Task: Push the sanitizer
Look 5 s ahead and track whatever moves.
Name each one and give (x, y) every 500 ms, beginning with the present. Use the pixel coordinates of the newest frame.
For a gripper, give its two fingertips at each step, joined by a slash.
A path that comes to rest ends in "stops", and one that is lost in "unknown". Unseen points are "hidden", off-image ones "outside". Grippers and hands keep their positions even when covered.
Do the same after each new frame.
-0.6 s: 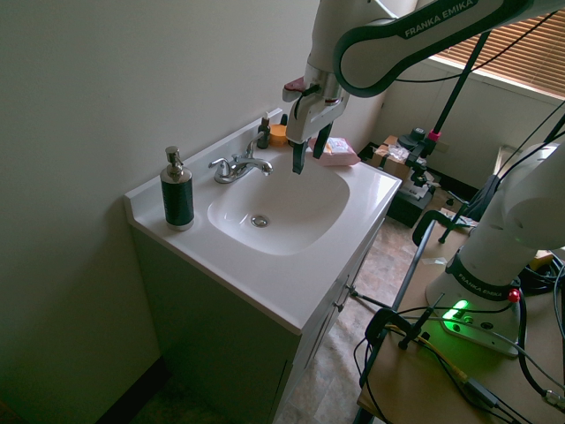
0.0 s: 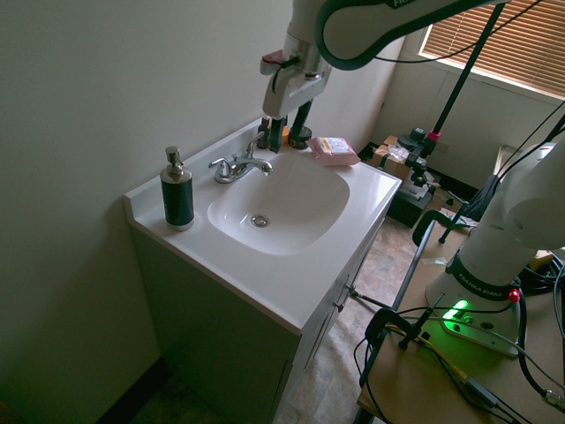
robot gripper: (274, 152)/(293, 139) (223, 139)/(246, 123) (172, 126)/(200, 108) (163, 135)/(179, 124) (168, 141)/(174, 138) (172, 150)/(177, 147) (174, 155)/(178, 152) (175, 158)/(180, 155) (182, 139)/(186, 137) (231, 146)/(240, 141) (260, 151)/(273, 143)

